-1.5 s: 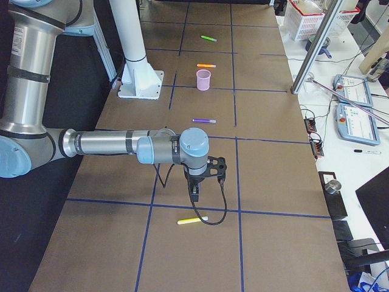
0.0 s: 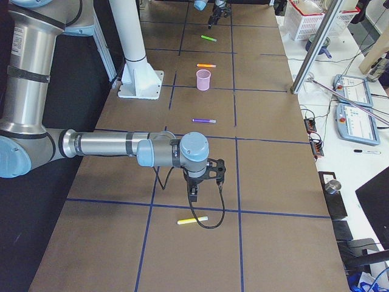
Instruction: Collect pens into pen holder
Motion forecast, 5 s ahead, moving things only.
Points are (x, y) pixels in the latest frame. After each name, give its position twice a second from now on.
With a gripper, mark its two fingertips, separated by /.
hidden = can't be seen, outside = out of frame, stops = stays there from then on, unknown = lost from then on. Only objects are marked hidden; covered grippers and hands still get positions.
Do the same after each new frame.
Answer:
green pen: (208, 38) (208, 38) (208, 38) (208, 38) (208, 38) (208, 38) (210, 39) (217, 42) (218, 47) (215, 55) (213, 61)
robot's left gripper: (214, 27)/(209, 31) (215, 34)/(209, 39) (214, 35)/(209, 40) (212, 36)/(207, 41) (211, 38)/(207, 41) (210, 39)/(207, 41) (209, 40)/(208, 41) (217, 42)/(216, 43) (221, 50)/(220, 52) (220, 56)/(219, 58) (212, 64)/(212, 65)

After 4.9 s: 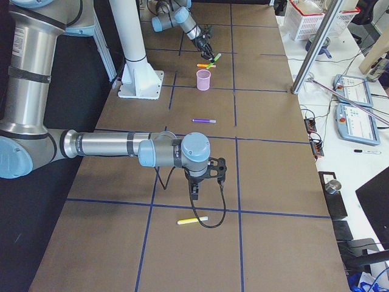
yellow pen: (193, 220) (193, 220) (193, 220) (193, 220) (193, 220) (193, 220) (193, 220) (195, 215) (205, 194) (215, 173) (219, 131)
robot's left gripper: (214, 62)/(213, 63) (209, 66)/(208, 68) (209, 64)/(207, 70) (218, 55)/(215, 63) (220, 47)/(217, 54) (221, 43)/(218, 50) stops
robot's right gripper: (196, 174)/(195, 195) (196, 173)/(195, 194) (197, 173)/(196, 194) (209, 181)/(210, 201) (210, 197)/(211, 217) (195, 210)/(196, 230) (193, 212)/(192, 229) (193, 218)/(192, 222) (201, 205)/(201, 208) (215, 172)/(216, 175) (229, 120)/(230, 123)

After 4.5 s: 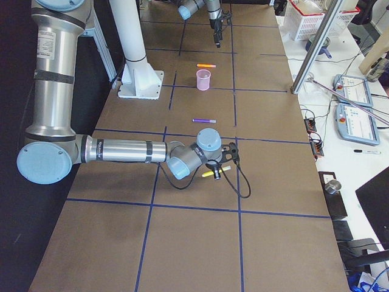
yellow pen: (216, 172) (219, 127) (222, 83) (218, 66) (210, 65) hidden hidden hidden hidden hidden hidden
robot's left gripper: (220, 42)/(218, 49) (220, 42)/(218, 49) (220, 43)/(218, 50) (220, 43)/(218, 50) (220, 43)/(218, 50) (220, 44)/(218, 51) (218, 47)/(216, 54) (210, 53)/(207, 61) (205, 57)/(203, 64) (207, 61)/(206, 68) (208, 64)/(207, 70)
robot's right gripper: (217, 168)/(217, 171) (230, 115)/(230, 118) (226, 75)/(226, 78) (216, 61)/(216, 63) (211, 64)/(211, 67) (209, 66)/(209, 69) (207, 60)/(208, 68) (211, 57)/(212, 70) (220, 70)/(220, 83) (223, 82)/(224, 96) (222, 88)/(223, 103)

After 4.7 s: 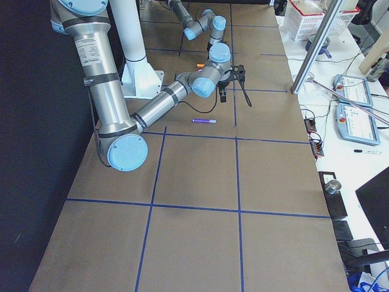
orange pen: (206, 66) (206, 66) (206, 66) (207, 64) (209, 60) (210, 58) (207, 63) (205, 67) hidden hidden hidden
robot's left gripper: (208, 63)/(207, 70) (208, 65)/(207, 70) (207, 67)/(206, 70) (207, 66)/(207, 68) (212, 59)/(212, 60) (211, 58)/(211, 59) (211, 60)/(211, 62) (212, 63)/(211, 65) (211, 56)/(208, 63) (217, 48)/(215, 55) (217, 45)/(215, 53)
robot's right gripper: (223, 85)/(224, 101) (222, 88)/(223, 103) (222, 88)/(223, 103) (222, 87)/(224, 103) (225, 87)/(226, 102) (226, 88)/(227, 104) (227, 89)/(228, 105) (227, 90)/(228, 105) (224, 94)/(224, 109) (218, 98)/(217, 111) (206, 105)/(206, 116)

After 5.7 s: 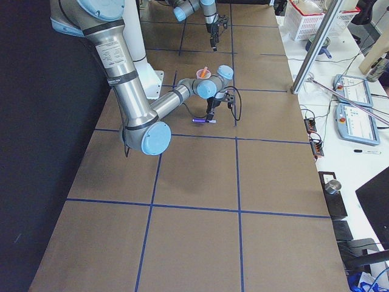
purple pen: (204, 120) (204, 120) (204, 120) (205, 116) (206, 109) (208, 102) (208, 87) (207, 72) (207, 62) (205, 68) (204, 75)
robot's right gripper: (207, 113)/(207, 122) (207, 116)/(206, 123) (207, 117)/(206, 123) (206, 117)/(206, 123) (206, 119)/(206, 120) (209, 102)/(209, 104) (211, 74)/(211, 76) (213, 61)/(213, 63) (208, 61)/(208, 63) (207, 65)/(207, 67) (206, 63)/(207, 68)

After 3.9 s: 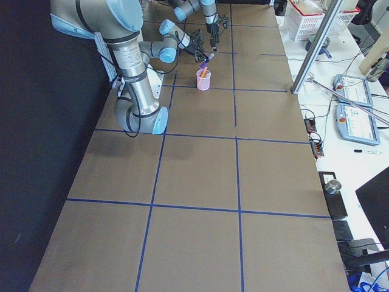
purple pen: (207, 61) (206, 67) (204, 73) (203, 77) stops
robot's left gripper: (217, 45)/(215, 53) (217, 45)/(215, 53) (217, 45)/(215, 53) (217, 45)/(215, 53) (219, 41)/(215, 49) (220, 26)/(215, 33) (220, 0)/(217, 6) outside outside outside outside
robot's right gripper: (208, 60)/(208, 62) (207, 65)/(207, 67) (207, 64)/(207, 67) (207, 60)/(207, 67) (217, 67)/(217, 74) (226, 103)/(228, 110) (225, 144)/(228, 154) (219, 173)/(222, 185) (209, 180)/(212, 201) (204, 187)/(207, 208) (204, 187)/(206, 208)

